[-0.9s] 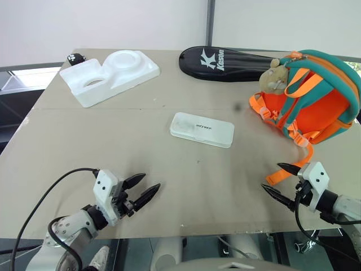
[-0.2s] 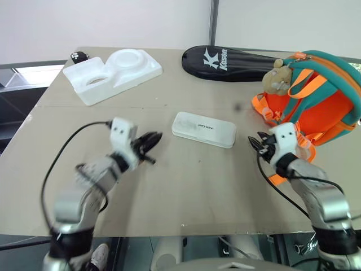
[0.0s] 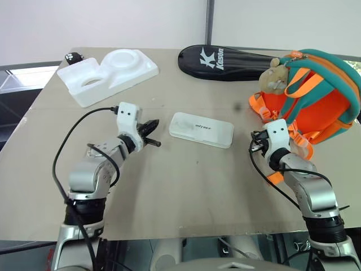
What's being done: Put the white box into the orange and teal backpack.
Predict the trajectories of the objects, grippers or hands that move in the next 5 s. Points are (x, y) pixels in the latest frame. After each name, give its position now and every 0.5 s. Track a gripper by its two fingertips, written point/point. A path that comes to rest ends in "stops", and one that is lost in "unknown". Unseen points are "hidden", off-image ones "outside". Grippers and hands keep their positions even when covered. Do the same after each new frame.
white box: (202, 130) (204, 132) (199, 154) (199, 154) (193, 150) (192, 145) (195, 139) (198, 140) (168, 115) (135, 88) (120, 85)
orange and teal backpack: (310, 96) (310, 96) (310, 96) (310, 96) (310, 96) (310, 96) (310, 96) (310, 94) (279, 94) (226, 111) (220, 118)
beige plush keychain: (274, 78) (274, 78) (274, 78) (274, 78) (274, 78) (274, 78) (274, 78) (272, 69) (236, 66) (198, 111) (201, 131)
left gripper: (159, 120)/(156, 120) (173, 135)/(171, 133) (165, 165)/(162, 164) (171, 160)/(167, 161) (181, 151)/(176, 154) (185, 145)/(180, 148) (189, 139)/(184, 142) (192, 140)/(187, 144) (164, 115)/(160, 120) (132, 91)/(128, 97) (112, 90)/(109, 96)
right gripper: (251, 133)/(255, 132) (234, 138)/(236, 135) (232, 153)/(234, 150) (231, 148)/(233, 146) (231, 140)/(239, 134) (241, 130)/(258, 119) (270, 128)/(295, 115) (278, 93)/(292, 87) (242, 72)/(255, 71) (217, 106)/(227, 101) (222, 116)/(231, 111)

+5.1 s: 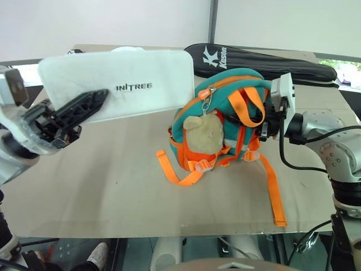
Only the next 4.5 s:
white box: (117, 86) (144, 123) (171, 95) (179, 113) hidden hidden hidden hidden hidden hidden
orange and teal backpack: (221, 119) (234, 116) (247, 115) (240, 124) (230, 119) (227, 117) (227, 112) (230, 104) (237, 100) (244, 97)
beige plush keychain: (204, 133) (228, 134) (204, 113) (203, 148) (185, 124) (200, 123) (195, 109) (172, 96) (178, 130) (180, 118)
left gripper: (109, 90)/(106, 97) (136, 131)/(133, 126) (164, 103)/(160, 98) (175, 124)/(171, 117) (180, 119)/(176, 101) (184, 117)/(178, 106) (193, 110)/(186, 105) (164, 87)/(162, 91) (173, 127)/(169, 128) (178, 113)/(170, 110)
right gripper: (225, 116)/(233, 111) (235, 113)/(243, 110) (223, 124)/(234, 117) (222, 141)/(232, 133) (222, 128)/(232, 121) (223, 119)/(232, 115) (231, 106)/(240, 103) (244, 88)/(253, 85) (261, 93)/(272, 86) (255, 90)/(280, 81)

